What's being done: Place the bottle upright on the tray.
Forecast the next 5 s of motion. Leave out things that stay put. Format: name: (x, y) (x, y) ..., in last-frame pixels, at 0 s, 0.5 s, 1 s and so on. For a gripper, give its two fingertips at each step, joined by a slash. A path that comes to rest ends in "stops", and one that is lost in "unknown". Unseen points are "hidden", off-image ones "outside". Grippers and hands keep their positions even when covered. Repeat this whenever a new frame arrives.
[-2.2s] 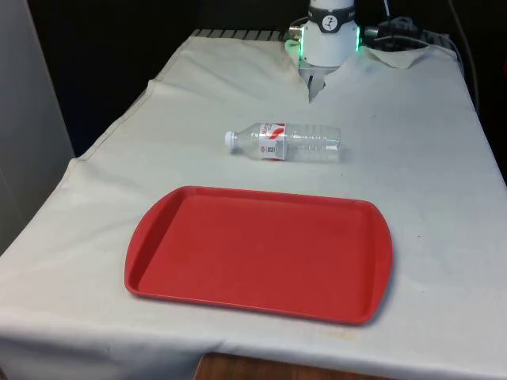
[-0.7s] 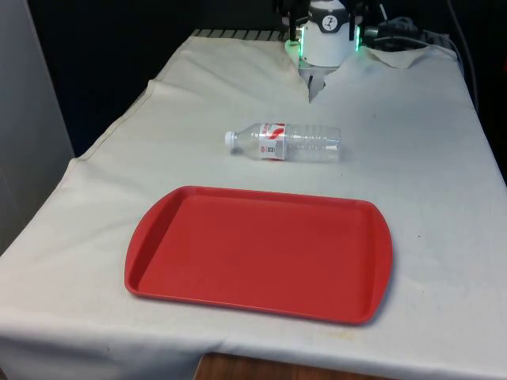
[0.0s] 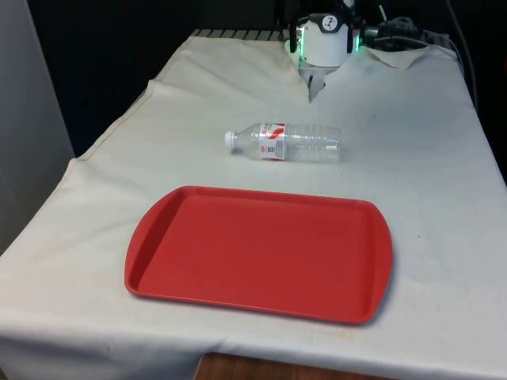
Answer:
black two-finger gripper: (293, 52)/(349, 53) (293, 57)/(347, 59) (293, 62)/(346, 67) (293, 70)/(343, 77) (294, 78)/(341, 87) (294, 83)/(339, 93) (295, 85)/(336, 97) (295, 86)/(333, 99) (293, 86)/(328, 101) (290, 86)/(322, 101) (287, 86)/(315, 101)

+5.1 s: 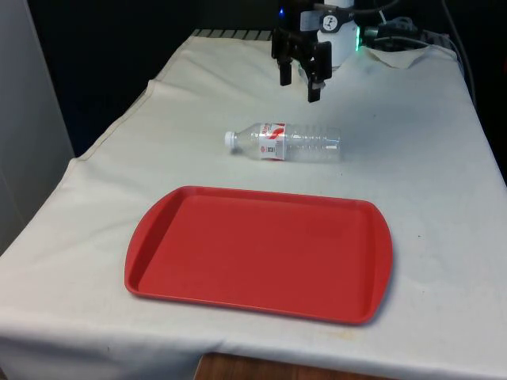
black two-finger gripper: (286, 85)/(314, 101) (290, 86)/(314, 102) (297, 88)/(317, 104) (300, 91)/(317, 106) (298, 91)/(313, 106) (296, 92)/(308, 106) (294, 95)/(302, 110) (292, 98)/(296, 114) (293, 100)/(295, 118) (288, 99)/(285, 119) (283, 103)/(278, 124)

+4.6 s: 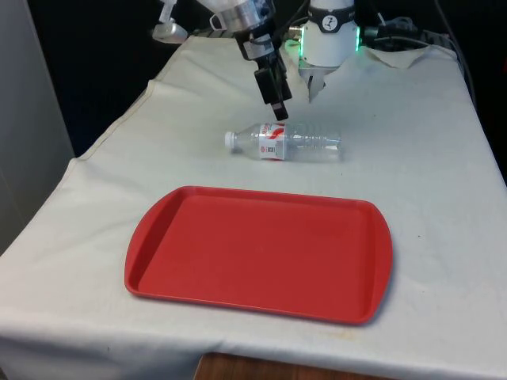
black two-finger gripper: (287, 99)/(283, 120) (282, 104)/(276, 125) (277, 109)/(270, 131) (272, 113)/(264, 135) (266, 117)/(260, 138) (263, 123)/(257, 146) (258, 125)/(253, 150) (257, 126)/(255, 152) (262, 126)/(260, 154) (266, 128)/(266, 154) (270, 135)/(271, 150)

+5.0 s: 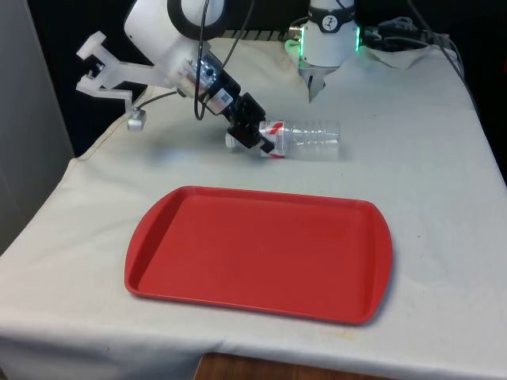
clear plastic water bottle: (287, 140) (284, 136) (281, 131) (280, 128) (278, 127) (277, 127) (276, 126) (275, 125) (273, 125) (276, 126) (280, 133)
black two-finger gripper: (270, 135)/(271, 150) (268, 131)/(269, 145) (266, 127)/(267, 140) (264, 124)/(264, 138) (262, 122)/(261, 136) (259, 121)/(259, 135) (257, 120)/(256, 134) (255, 118)/(254, 132) (253, 116)/(251, 130) (256, 116)/(254, 129) (259, 121)/(258, 135)

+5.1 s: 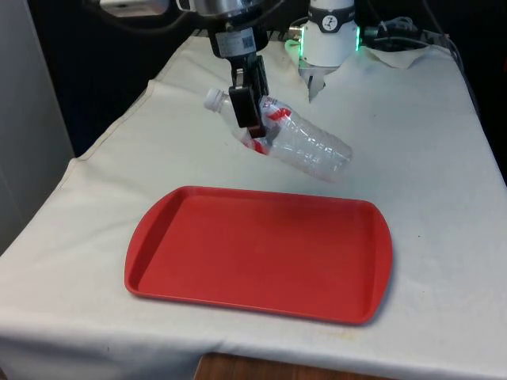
clear plastic water bottle: (280, 135) (267, 141) (251, 145) (239, 149) (233, 152) (231, 159) (224, 159) (219, 163) (215, 169) (214, 175) (216, 178)
black two-finger gripper: (260, 123)/(258, 137) (248, 128)/(246, 142) (235, 131)/(230, 146) (225, 134)/(219, 149) (221, 138)/(215, 152) (220, 145)/(214, 159) (214, 144)/(207, 158) (210, 148)/(203, 161) (206, 152)/(199, 164) (205, 156)/(198, 168) (207, 159)/(200, 171)

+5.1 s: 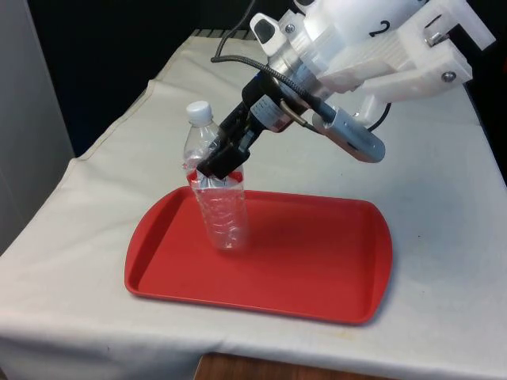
clear plastic water bottle: (216, 178) (218, 177) (221, 182) (223, 186) (225, 186) stops
black two-finger gripper: (208, 159)/(200, 171) (210, 158)/(202, 170) (213, 163)/(206, 175) (216, 163)/(208, 180) (220, 154)/(208, 185) (222, 144)/(208, 186) (221, 129)/(206, 172) (222, 113)/(205, 154) (222, 106)/(205, 140) (226, 105)/(210, 138) (228, 105)/(214, 139)

